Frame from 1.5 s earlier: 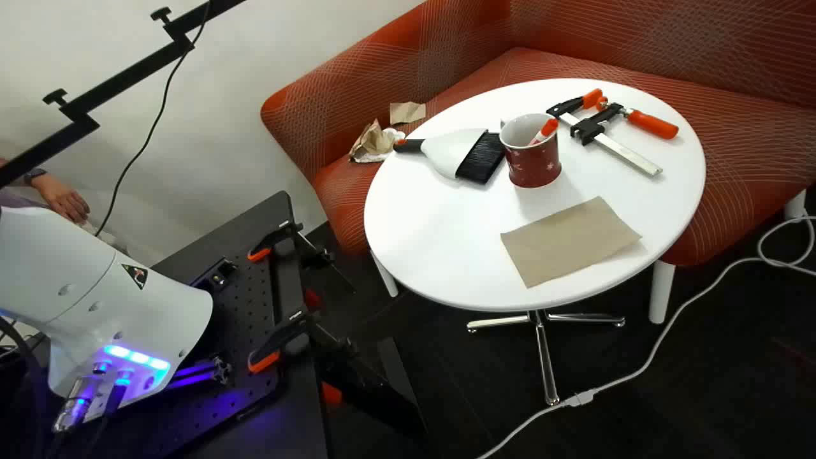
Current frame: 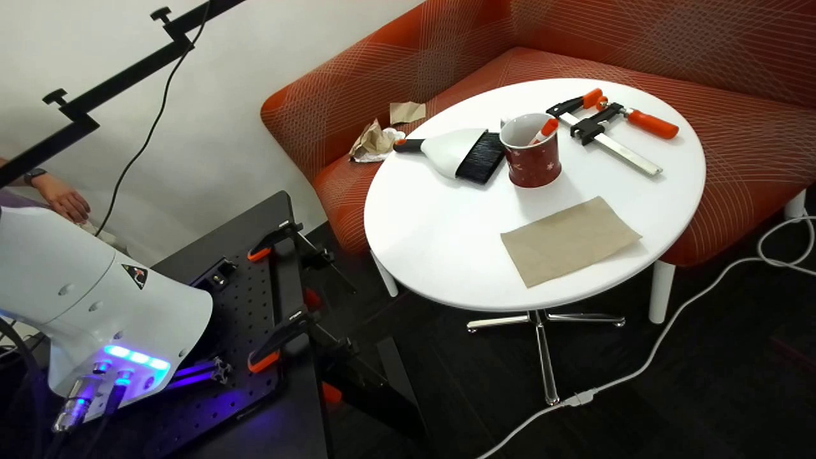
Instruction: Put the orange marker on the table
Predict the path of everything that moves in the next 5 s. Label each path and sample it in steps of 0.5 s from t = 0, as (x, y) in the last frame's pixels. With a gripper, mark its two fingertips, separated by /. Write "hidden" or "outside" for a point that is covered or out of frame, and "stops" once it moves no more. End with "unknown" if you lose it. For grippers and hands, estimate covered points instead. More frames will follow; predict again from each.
gripper: outside outside (492, 40)/(495, 12) (499, 71)/(502, 43) (499, 76)/(503, 48) (500, 104)/(505, 76) (519, 119)/(523, 94) (526, 125)/(529, 108) (528, 136)/(530, 122) (539, 142)/(540, 130) (543, 138)/(544, 133)

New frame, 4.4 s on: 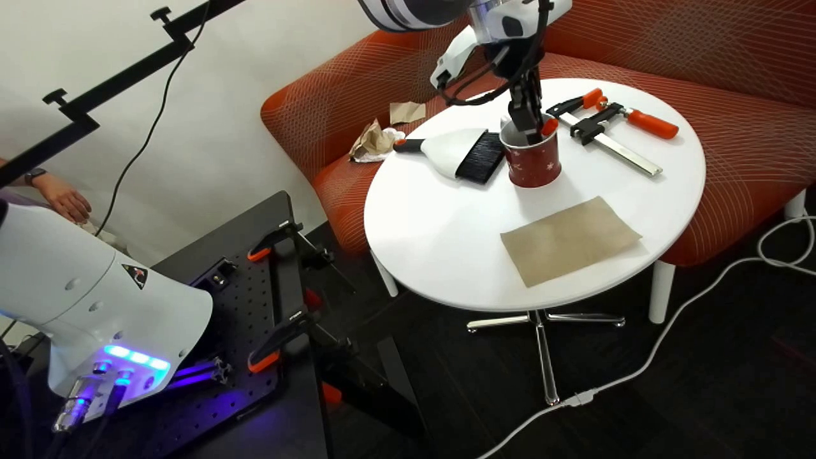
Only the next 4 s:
orange marker: (535, 143) (538, 138) (541, 116) (517, 98) (483, 132) (455, 162) (456, 182) (457, 202) (458, 217)
gripper: (536, 141)/(538, 129) (543, 140)/(543, 134) (547, 116)/(548, 110) (522, 91)/(524, 85) (484, 122)/(486, 115) (457, 172)/(460, 166) (456, 201)/(459, 195) (457, 206)/(463, 190) (467, 187)/(476, 152)

